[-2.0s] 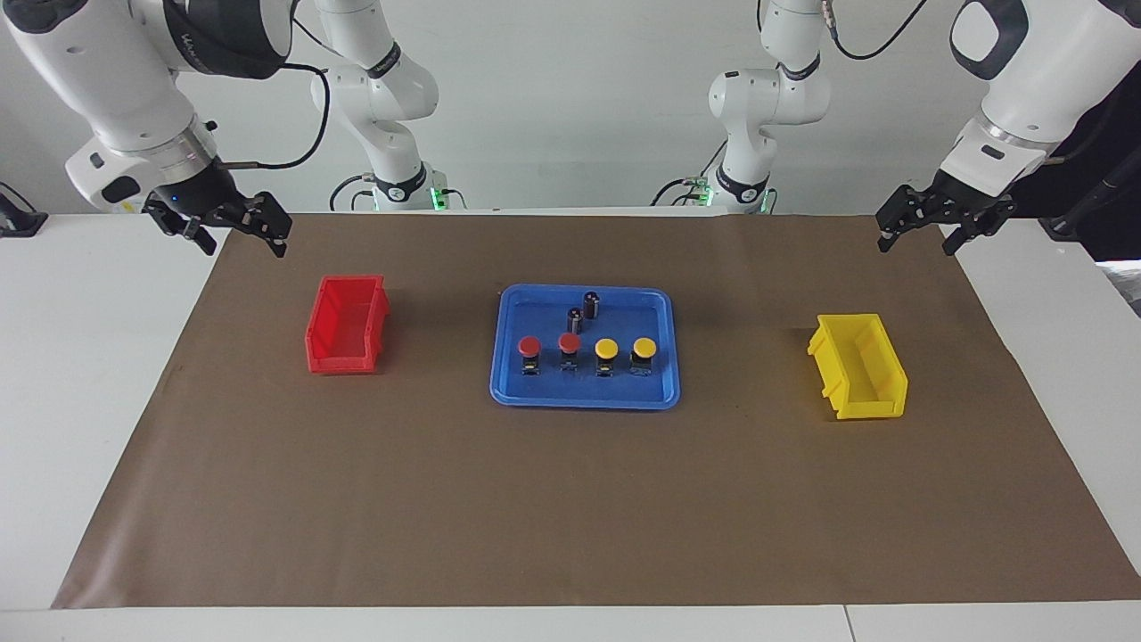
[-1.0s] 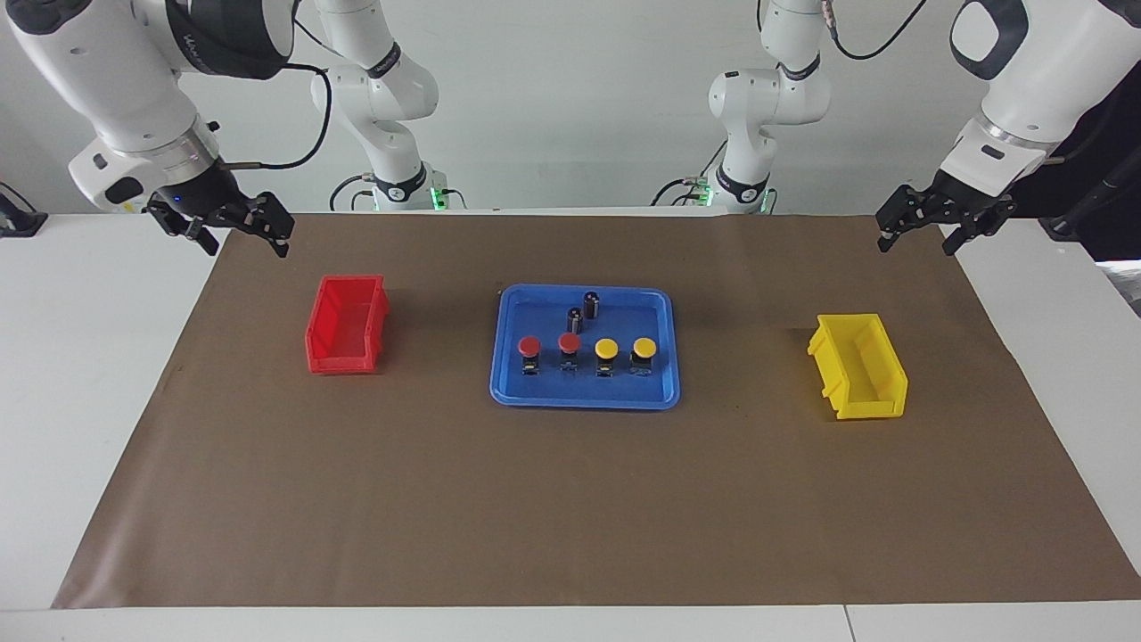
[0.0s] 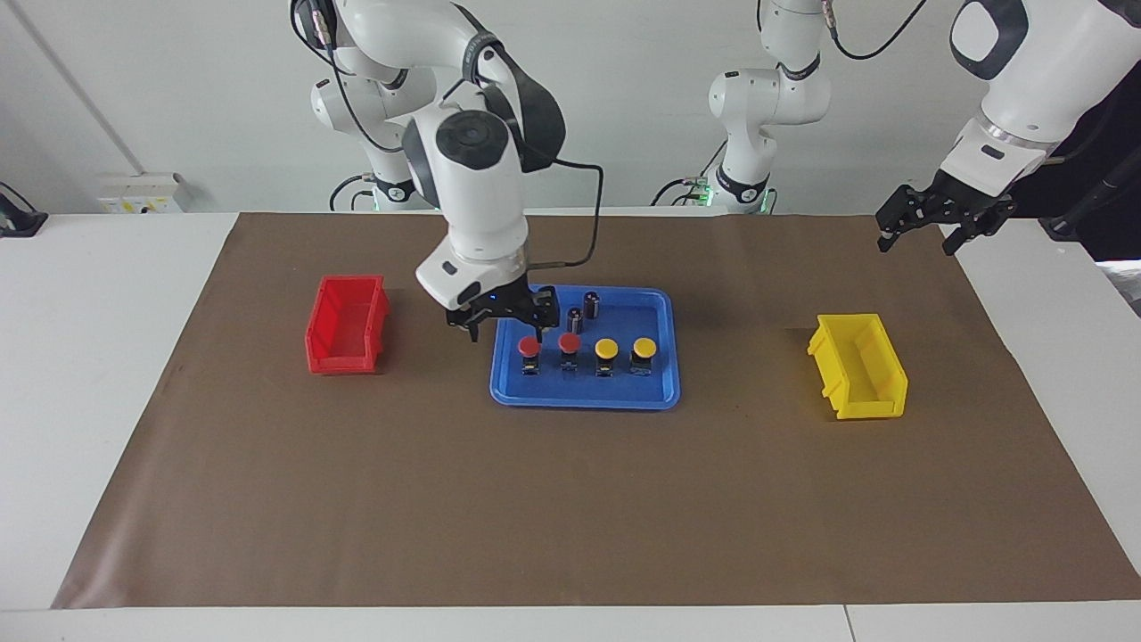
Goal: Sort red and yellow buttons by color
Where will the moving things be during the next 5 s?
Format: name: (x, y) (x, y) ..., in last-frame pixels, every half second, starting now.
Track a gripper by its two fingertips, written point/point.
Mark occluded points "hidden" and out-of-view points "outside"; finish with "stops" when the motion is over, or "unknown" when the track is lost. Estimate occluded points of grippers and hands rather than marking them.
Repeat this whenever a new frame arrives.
red push button: (530, 355) (530, 355) (530, 355) (530, 355) (530, 355) (483, 341) (393, 315) (344, 297) (342, 301) (348, 306) (351, 308)
robot's left gripper: (886, 248)/(947, 250) (889, 248)/(950, 250) (893, 250)/(952, 251) (891, 249)/(950, 250) (891, 249)/(950, 250) (880, 258)/(939, 258) (716, 305)/(769, 300) (633, 346)/(678, 338) (629, 349)/(670, 342) (626, 351)/(661, 345) (629, 352)/(655, 347)
robot's right gripper: (475, 338)/(535, 339) (488, 351)/(540, 351) (500, 349)/(542, 348) (508, 350)/(548, 349) (515, 354)/(546, 352) (513, 352)/(535, 352) (381, 317)/(406, 315) (318, 289)/(341, 286) (329, 298)/(350, 295) (338, 307)/(358, 304) (334, 307)/(363, 303)

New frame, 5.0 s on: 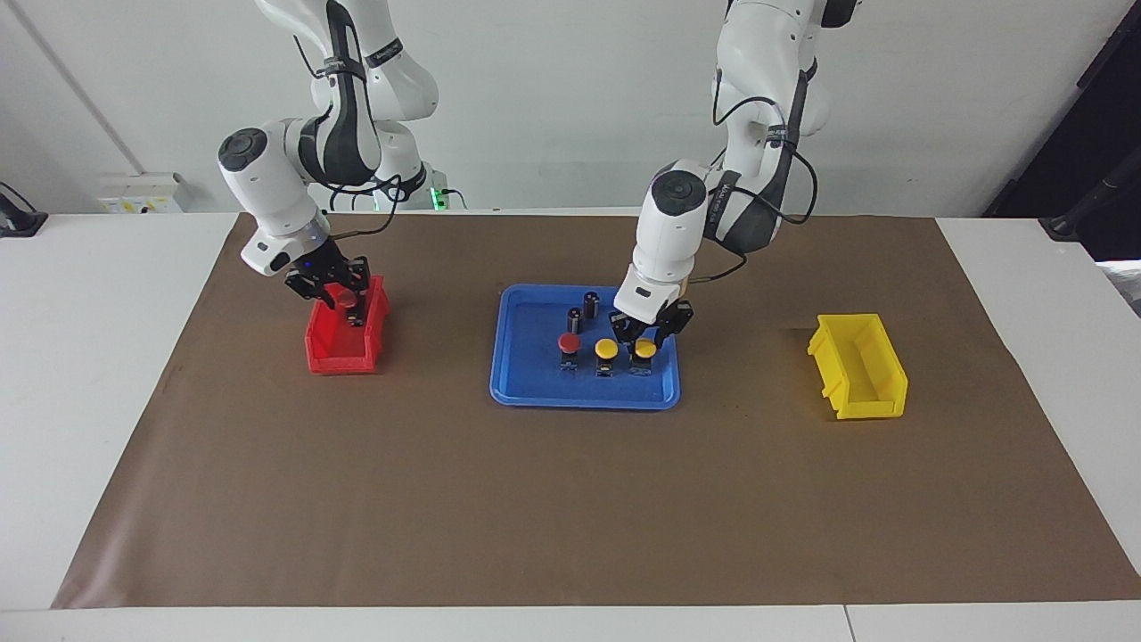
red push button: (569, 351) (569, 351) (569, 351) (569, 351) (569, 351) (569, 351) (569, 351) (569, 351) (568, 352) (533, 350) (421, 339)
yellow push button: (642, 355) (648, 352) (772, 336) (877, 341) (862, 342) stops
robot's left gripper: (629, 352)/(655, 347) (635, 351)/(655, 346) (761, 329)/(784, 324) (874, 335)/(895, 329) (853, 338)/(873, 333) (849, 343)/(868, 338) (845, 343)/(864, 339) (853, 331)/(893, 325) (877, 285)/(932, 283) (865, 242)/(926, 245) (809, 269)/(867, 267)
robot's right gripper: (333, 308)/(362, 303) (314, 302)/(346, 295) (366, 310)/(404, 305) (509, 338)/(549, 336) (553, 353)/(589, 352) (548, 355)/(583, 355) (546, 355)/(580, 354) (546, 353)/(581, 353) (553, 349)/(585, 349) (548, 351)/(570, 352) (392, 332)/(417, 332)

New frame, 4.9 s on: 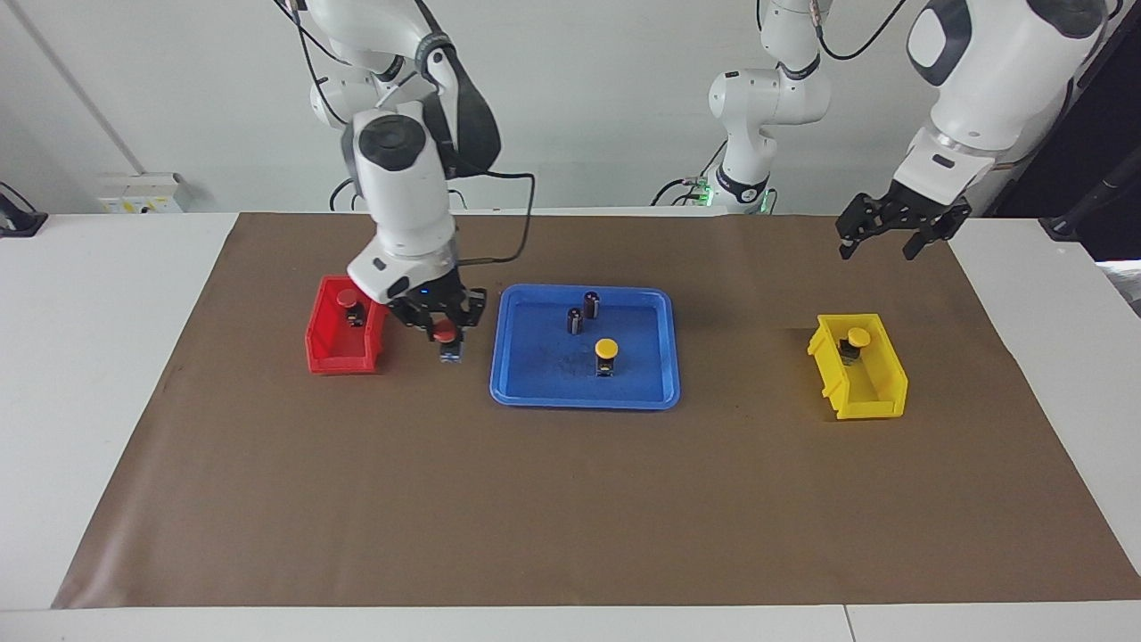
red push button: (448, 342) (332, 327) (336, 330) (344, 332) stops
yellow push button: (606, 357) (606, 357) (606, 357) (606, 357) (606, 357) (619, 355) (687, 354) (827, 366) (882, 372) (875, 381) (871, 385)
robot's left gripper: (846, 255)/(906, 255) (653, 305)/(706, 301) (582, 340)/(630, 336) (581, 355)/(625, 350) (589, 358)/(623, 353) (596, 358)/(616, 355) (682, 353)/(704, 348) (832, 365)/(855, 363) (889, 372)/(912, 369) (873, 376)/(895, 374) (866, 382)/(887, 380)
robot's right gripper: (434, 338)/(458, 338) (315, 320)/(339, 319) (320, 326)/(342, 326) (330, 329)/(351, 328) (334, 331)/(355, 329) (330, 331)/(361, 328) (304, 320)/(347, 316) (236, 263)/(301, 257) (200, 232)/(270, 229) (184, 231)/(253, 230) (192, 231)/(261, 230)

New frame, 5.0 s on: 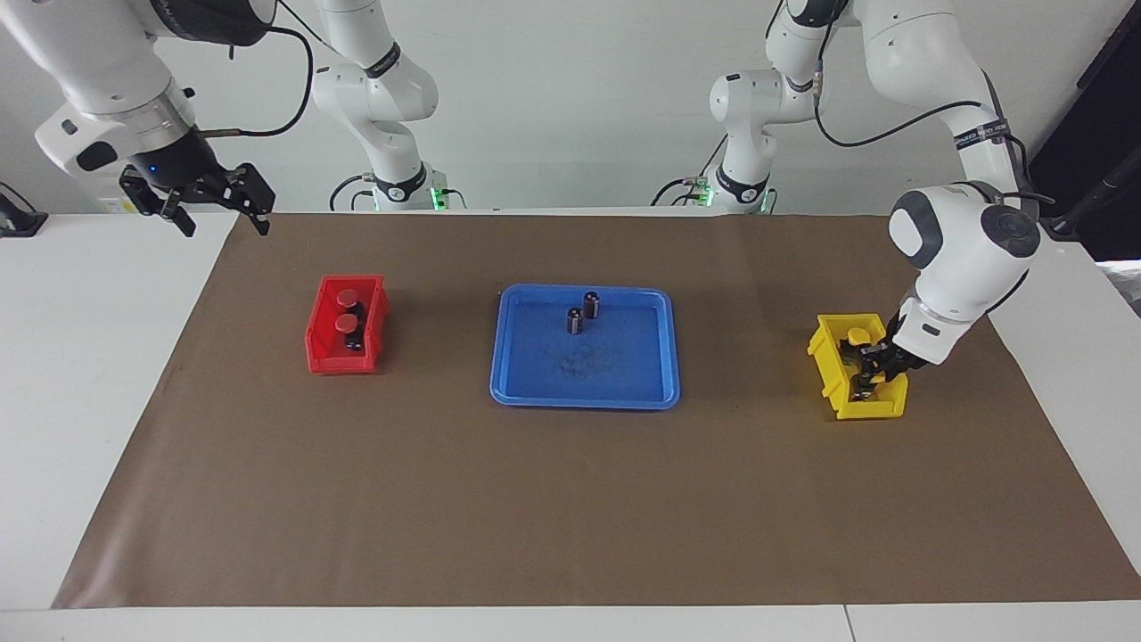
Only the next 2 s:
robot's left gripper: (865, 382)/(886, 379) (869, 382)/(900, 378) (854, 382)/(897, 378) (854, 355)/(907, 353) (875, 300)/(933, 300)

